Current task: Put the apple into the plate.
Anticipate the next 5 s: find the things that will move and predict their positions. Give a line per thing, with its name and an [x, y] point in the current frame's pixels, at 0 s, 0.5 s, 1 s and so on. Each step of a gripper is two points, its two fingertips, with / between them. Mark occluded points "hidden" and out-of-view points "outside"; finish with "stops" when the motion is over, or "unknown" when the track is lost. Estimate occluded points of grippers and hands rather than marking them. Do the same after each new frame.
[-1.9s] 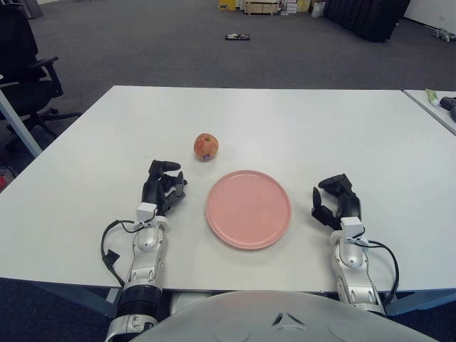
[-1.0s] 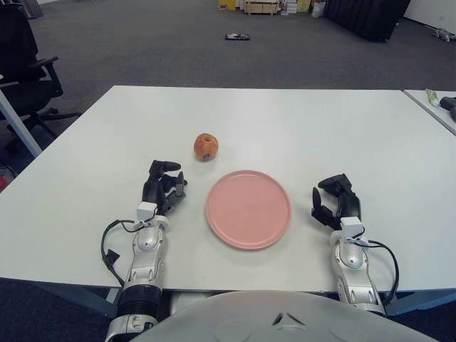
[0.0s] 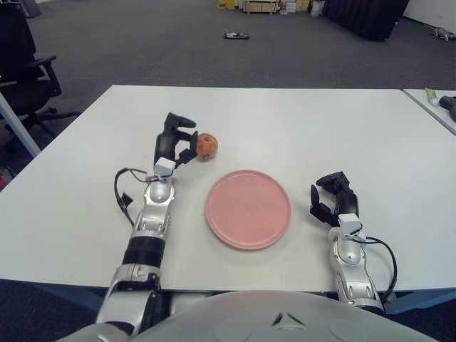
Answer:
left gripper: [196, 132]/[195, 125] [208, 136]/[204, 111] [215, 144]/[210, 106] [216, 158]/[215, 113] [216, 166]/[216, 119] [215, 168]/[216, 123] [216, 168]/[216, 125] [217, 167]/[217, 126] [217, 165]/[217, 128] [217, 164]/[217, 131] [215, 164]/[216, 132]

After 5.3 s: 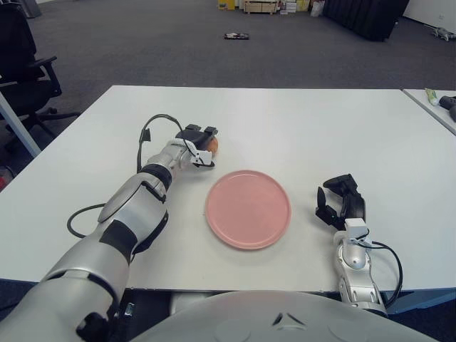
red apple: [207, 147] [204, 147] [201, 147] [198, 147] [197, 147] [196, 136] [194, 123] [193, 110] [208, 132] [226, 164] [242, 193]
left gripper: [213, 165]/[216, 133] [206, 165]/[213, 136] [199, 166]/[211, 139] [195, 167]/[209, 141] [194, 167]/[208, 142] [194, 156]/[208, 131] [194, 142]/[209, 116] [194, 127]/[209, 101] [206, 150]/[227, 128] [220, 182]/[248, 166] [231, 211]/[265, 201]

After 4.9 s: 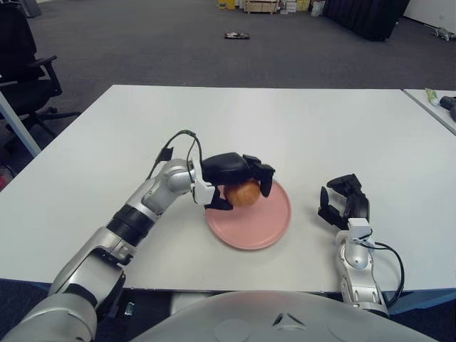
red apple: [242, 190] [243, 209] [248, 211] [250, 210] [255, 211] stops
left gripper: [232, 208]/[266, 196] [229, 222]/[264, 220] [234, 222]/[269, 222] [238, 222]/[271, 221] [243, 226]/[281, 218] [249, 232]/[293, 210] [252, 234]/[299, 203] [249, 222]/[292, 185] [239, 188]/[263, 140] [214, 165]/[227, 125] [185, 157]/[194, 140]

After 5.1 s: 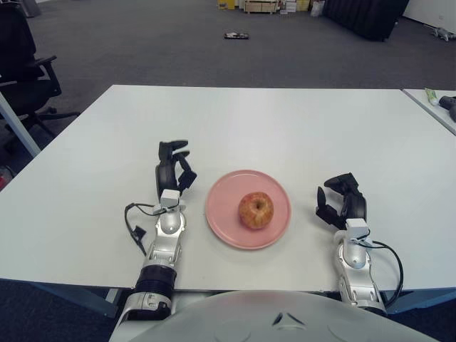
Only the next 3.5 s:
left gripper: [179, 155]/[187, 143] [187, 155]/[190, 149] [200, 155]/[200, 150] [207, 158]/[207, 153] [207, 164]/[207, 159] [202, 166]/[202, 161] [196, 168]/[196, 163] [192, 170]/[192, 165]
right gripper: [319, 187]/[324, 185] [320, 186]/[326, 183] [320, 185]/[326, 183] [319, 185]/[325, 182] [317, 185]/[321, 182] [316, 185]/[319, 182] [314, 186]/[317, 183] [312, 186]/[315, 183]

